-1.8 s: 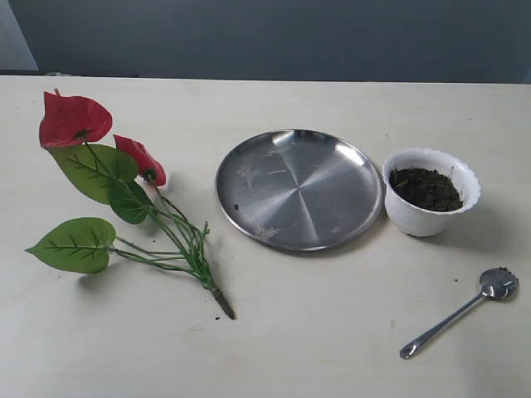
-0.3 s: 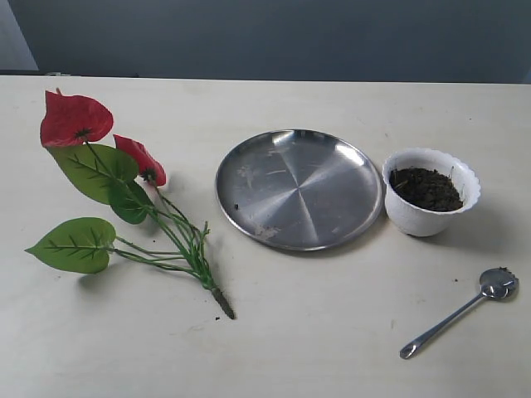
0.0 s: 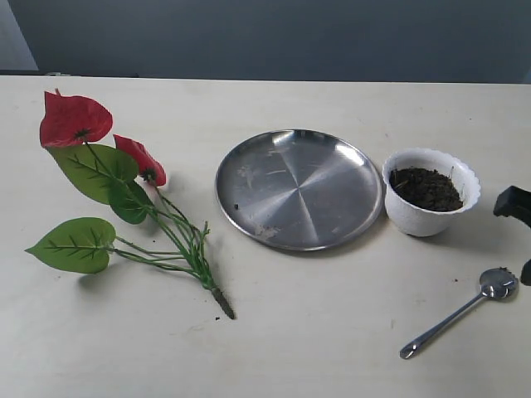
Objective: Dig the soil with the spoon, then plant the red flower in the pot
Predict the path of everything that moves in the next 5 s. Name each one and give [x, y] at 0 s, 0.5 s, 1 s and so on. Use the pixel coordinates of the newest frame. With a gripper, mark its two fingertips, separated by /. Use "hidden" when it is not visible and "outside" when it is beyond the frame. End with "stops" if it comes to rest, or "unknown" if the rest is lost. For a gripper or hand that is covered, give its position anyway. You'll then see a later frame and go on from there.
metal spoon: [461, 311] [461, 311] [461, 311] [463, 315] [465, 319] hidden hidden [510, 123] [465, 169] [443, 180] [453, 176]
robot's right gripper: [527, 274]/outside [474, 275]/[507, 299] [464, 288]/[494, 311] [468, 302]/[480, 311] [471, 309]/[475, 311] [504, 287]/[507, 289] outside outside [482, 158]/[481, 155] [467, 161]/[466, 158] [489, 159]/[488, 156]

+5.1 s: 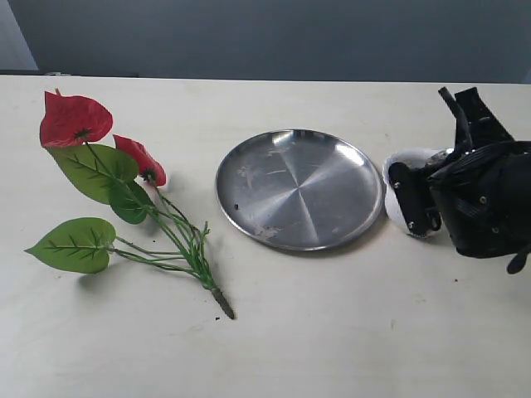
metal spoon: [455, 176] hidden hidden hidden hidden [362, 115] [301, 132] [300, 157] [300, 172] [302, 177] [305, 183]
robot's right gripper: [494, 156]/[493, 153] [479, 171]/[478, 168] [476, 178]/[476, 175] [486, 162]/[486, 159] [489, 168]/[490, 165] [338, 99]/[341, 96] [298, 164]/[300, 163] [293, 164]/[295, 163] [286, 161]/[293, 157] [260, 158]/[279, 148] [158, 217]/[188, 189]

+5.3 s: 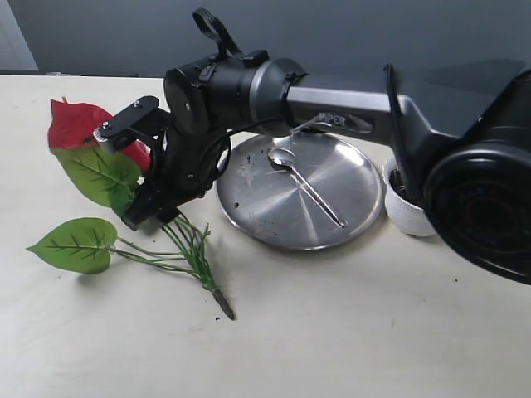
red flower with green leaves: [127, 201] [133, 197] [182, 167] [293, 97] [405, 26] [433, 39] [440, 73] [440, 96] [433, 102] [433, 107] [432, 113]
robot's right gripper: [155, 221]/[185, 194] [172, 216]/[179, 210] [142, 195]/[147, 192] [107, 17]/[113, 15] outside [525, 20]/[529, 21] [464, 76]/[469, 76] [442, 118]/[447, 118] [434, 131]/[450, 130] [428, 147]/[450, 146] [431, 152]/[457, 151]

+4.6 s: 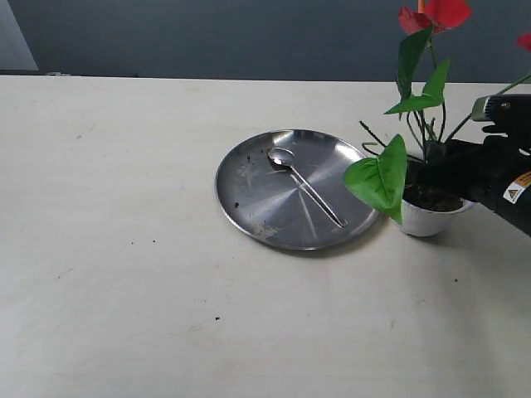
red flower with green leaves: [431, 109] [433, 113] [433, 120] [431, 129] [431, 132] [431, 131] [430, 134] [431, 135] [434, 140] [437, 143] [442, 135]
robot's right gripper: [427, 147]/[452, 147] [431, 153]/[457, 153] [431, 159]/[456, 159] [423, 164]/[448, 163] [423, 163]/[449, 160] [424, 162]/[449, 160] [421, 163]/[452, 160] [419, 161]/[461, 158] [425, 166]/[468, 164] [430, 163]/[474, 161] [435, 160]/[480, 161]

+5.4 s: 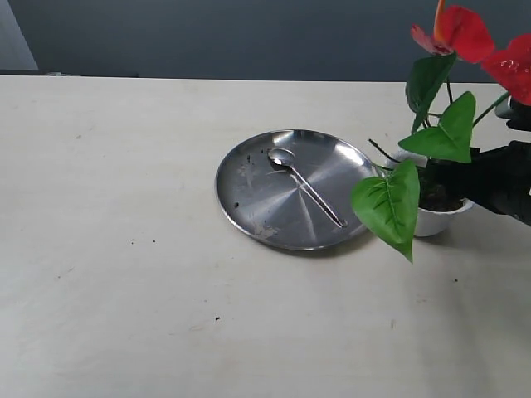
red flower with green leaves: [446, 133] [438, 138] [442, 146] [436, 158] [434, 164] stops
robot's right gripper: [439, 160]/[484, 165] [429, 165]/[491, 169] [431, 173]/[495, 175] [432, 193]/[496, 195] [449, 232]/[492, 236] [510, 253]/[510, 253] outside outside outside outside outside

